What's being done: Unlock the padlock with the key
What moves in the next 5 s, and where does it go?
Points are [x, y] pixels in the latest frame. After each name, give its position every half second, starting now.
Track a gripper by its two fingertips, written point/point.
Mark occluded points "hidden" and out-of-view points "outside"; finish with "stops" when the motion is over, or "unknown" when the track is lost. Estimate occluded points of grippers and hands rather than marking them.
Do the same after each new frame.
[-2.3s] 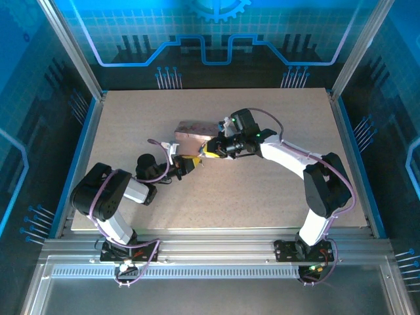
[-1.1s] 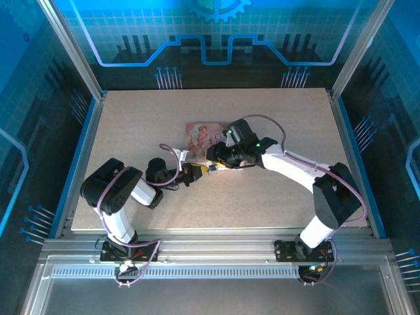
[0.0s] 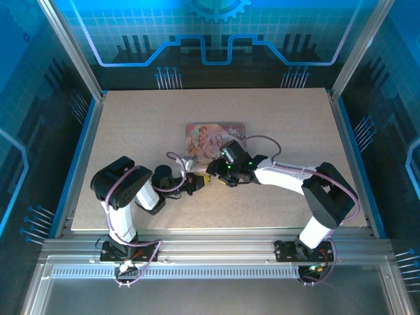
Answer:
robot's right gripper: [209, 172]/[220, 179] [210, 171]/[219, 177] [209, 170]/[216, 174] [211, 171]/[215, 173] stops

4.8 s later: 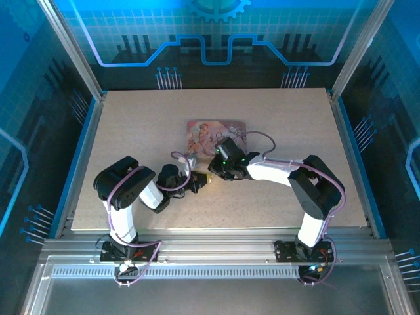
robot's right gripper: [211, 169]/[213, 170] [209, 170]/[215, 174] [212, 168]/[221, 173] [209, 169]/[217, 174] [210, 167]/[214, 170] stops

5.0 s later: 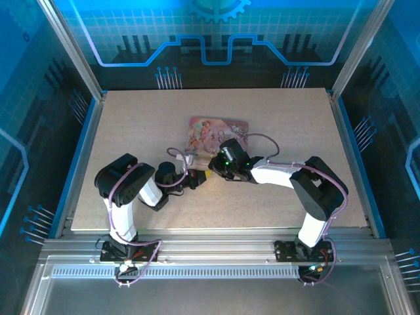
small blue padlock: [213, 169] [213, 171] [213, 171] [214, 171] [214, 171] [214, 171] [214, 171] [215, 172] [215, 173] [217, 174] [223, 174]
small metal key: [209, 175] [209, 177] [209, 177] [210, 177] [211, 178] [211, 179] [211, 179] [211, 179] [212, 180] [213, 181] [219, 180]
robot's left gripper: [209, 173]/[209, 173] [209, 175]/[209, 175] [209, 176]/[209, 176] [210, 178]/[210, 178] [211, 179]/[211, 179] [211, 181]/[211, 181] [211, 181]/[211, 181] [211, 181]/[211, 181] [211, 181]/[213, 182] [206, 182]/[212, 187] [205, 179]/[212, 184]
robot's right gripper: [211, 166]/[213, 168] [211, 168]/[213, 169] [211, 168]/[213, 170] [211, 170]/[214, 171] [210, 169]/[217, 173] [211, 166]/[221, 172] [212, 173]/[219, 177] [215, 175]/[216, 175] [216, 175]/[216, 175] [218, 176]/[218, 176] [225, 175]/[225, 175]

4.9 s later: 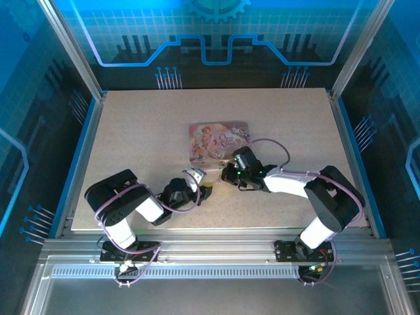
small blue padlock: [222, 174] [226, 173] [225, 173] [224, 172] [225, 168] [227, 168] [231, 165] [235, 162] [240, 162] [227, 164] [191, 178]
small metal key: [219, 180] [221, 180] [220, 179] [219, 178] [220, 174] [222, 174] [226, 170] [229, 168] [235, 168] [225, 172] [191, 186]
robot's left gripper: [205, 180]/[211, 185] [204, 178]/[210, 182] [204, 173]/[210, 177] [202, 173]/[209, 176] [202, 172]/[208, 175] [200, 173]/[206, 177] [197, 175]/[204, 178] [198, 175]/[204, 178] [198, 172]/[205, 176] [186, 157]/[195, 161] [150, 165]/[170, 163]
robot's right gripper: [223, 175]/[223, 175] [227, 174]/[227, 174] [224, 173]/[224, 173] [226, 172]/[226, 172] [226, 168]/[226, 168] [229, 169]/[229, 169] [234, 167]/[234, 167] [236, 164]/[236, 164] [242, 164]/[242, 164] [232, 167]/[232, 167] [194, 181]/[194, 181]

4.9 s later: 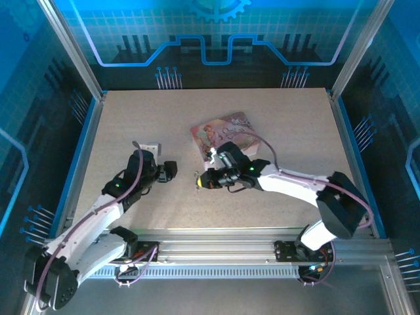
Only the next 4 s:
small blue padlock: [198, 180] [166, 169] [169, 169] [176, 167] stops
small metal key: [198, 189] [167, 177] [168, 176] [171, 175] stops
robot's left gripper: [157, 164]/[173, 164] [129, 164]/[152, 157] [130, 171]/[153, 163] [131, 169]/[154, 162] [135, 159]/[158, 156] [139, 144]/[162, 144] [140, 148]/[163, 150] [140, 148]/[162, 149] [138, 148]/[159, 148]
robot's right gripper: [201, 183]/[201, 183] [169, 172]/[169, 172] [169, 173]/[169, 173] [171, 166]/[180, 162] [197, 136]/[216, 126] [278, 133]/[304, 135] [288, 150]/[311, 154] [281, 148]/[303, 149] [275, 147]/[298, 146]

